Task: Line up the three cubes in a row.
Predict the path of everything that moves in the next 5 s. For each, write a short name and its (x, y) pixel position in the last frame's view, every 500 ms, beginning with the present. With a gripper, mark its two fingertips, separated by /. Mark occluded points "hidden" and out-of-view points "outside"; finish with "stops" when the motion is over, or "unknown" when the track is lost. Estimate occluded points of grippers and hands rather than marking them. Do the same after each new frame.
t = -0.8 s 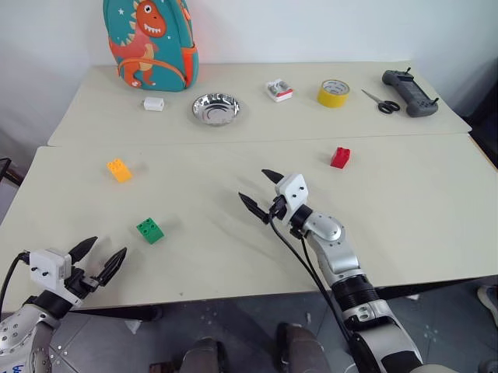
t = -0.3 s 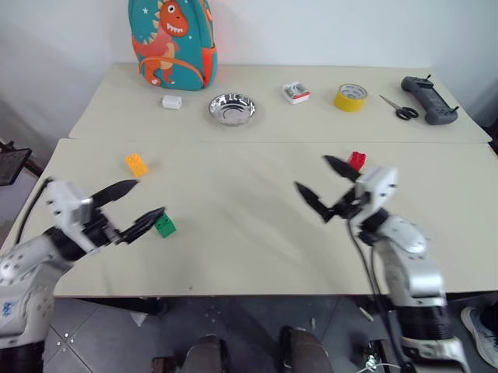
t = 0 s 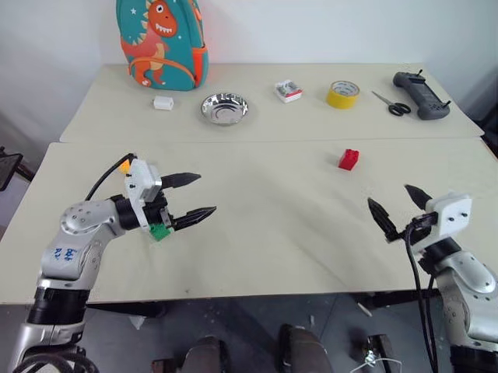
red toy brick: (349, 159) (349, 159) (342, 157) (304, 149) (279, 197) (268, 223) (272, 223) (275, 223) (276, 223) stops
green toy brick: (158, 228) (156, 228) (149, 233) (149, 233) (151, 232) (150, 232) (153, 229) (170, 227) (204, 224) (238, 221) (238, 221)
yellow toy brick: (129, 167) (128, 168) (117, 172) (117, 172) (120, 170) (118, 171) (124, 169) (128, 167) (130, 166) stops
left gripper: (202, 176)/(217, 207) (213, 172)/(228, 200) (213, 176)/(229, 204) (195, 173)/(213, 201) (189, 180)/(207, 208) (147, 188)/(169, 214) (103, 220)/(127, 243) (130, 228)/(149, 249) (185, 220)/(195, 240) (240, 213)/(242, 231) (158, 215)/(178, 230)
right gripper: (405, 184)/(368, 197) (363, 151)/(333, 150) (352, 153)/(335, 154) (306, 141)/(292, 154) (275, 188)/(270, 206) (266, 200)/(269, 230) (270, 200)/(277, 242) (281, 211)/(288, 257) (305, 217)/(307, 261) (329, 223)/(326, 265) (314, 188)/(304, 229)

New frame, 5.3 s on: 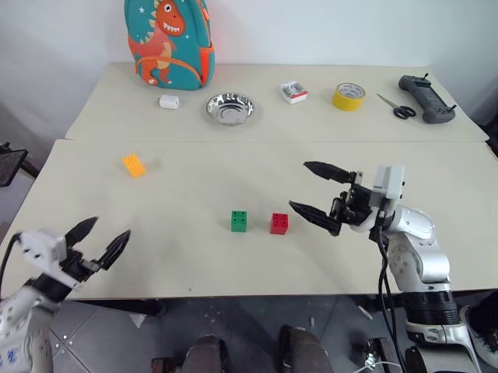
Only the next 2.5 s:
yellow toy brick: (134, 166) (136, 164) (134, 165) (135, 162) (170, 193) (195, 216)
left gripper: (98, 217)/(131, 229) (96, 196)/(130, 187) (114, 176)/(139, 170) (127, 162)/(142, 159) (167, 187)/(175, 195) (197, 206)/(199, 224)
right gripper: (303, 163)/(289, 202) (292, 173)/(281, 211) (292, 182)/(283, 220) (292, 187)/(284, 226) (307, 197)/(298, 236) (321, 206)/(311, 244)

